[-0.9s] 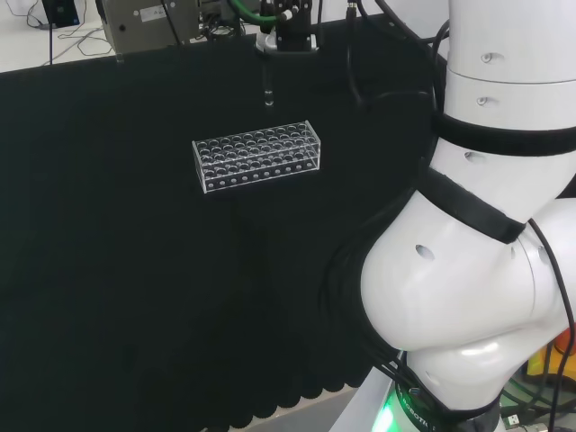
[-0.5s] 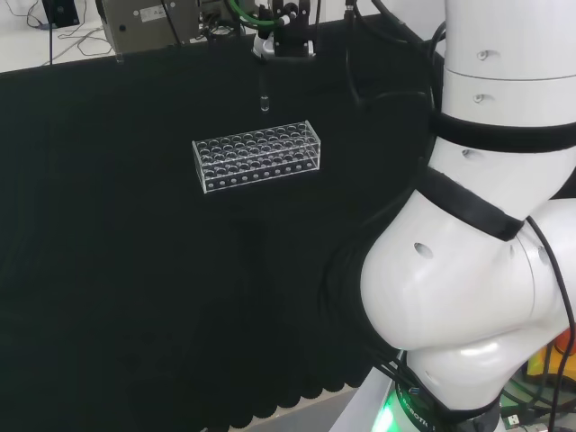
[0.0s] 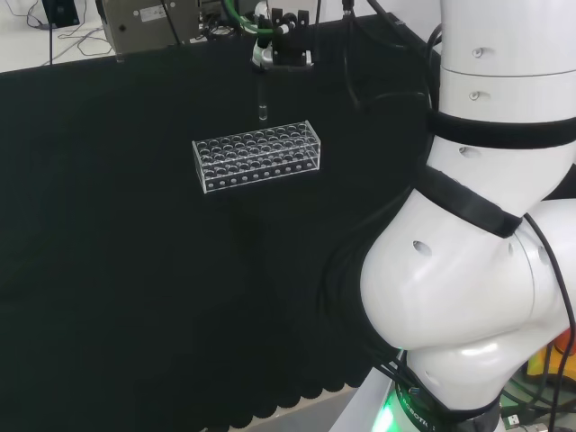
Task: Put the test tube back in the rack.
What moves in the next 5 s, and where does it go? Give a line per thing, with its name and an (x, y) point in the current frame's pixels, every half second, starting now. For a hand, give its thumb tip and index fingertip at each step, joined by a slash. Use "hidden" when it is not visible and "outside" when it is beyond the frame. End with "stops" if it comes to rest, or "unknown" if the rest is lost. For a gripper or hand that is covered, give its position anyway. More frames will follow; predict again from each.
clear test tube: (262, 92) (261, 100) (259, 103) (259, 108) (260, 111) (260, 115) (258, 125) (259, 131) (259, 136) (258, 140) (258, 141)
robot hand: (264, 67)/(259, 69) (263, 74)/(259, 77) (262, 77)/(257, 81) (262, 82)/(258, 84) (263, 84)/(259, 88) (264, 86)/(259, 91) (261, 96)/(256, 101) (260, 102)/(256, 106) (261, 108)/(256, 115) (261, 114)/(255, 124) (263, 110)/(249, 127)

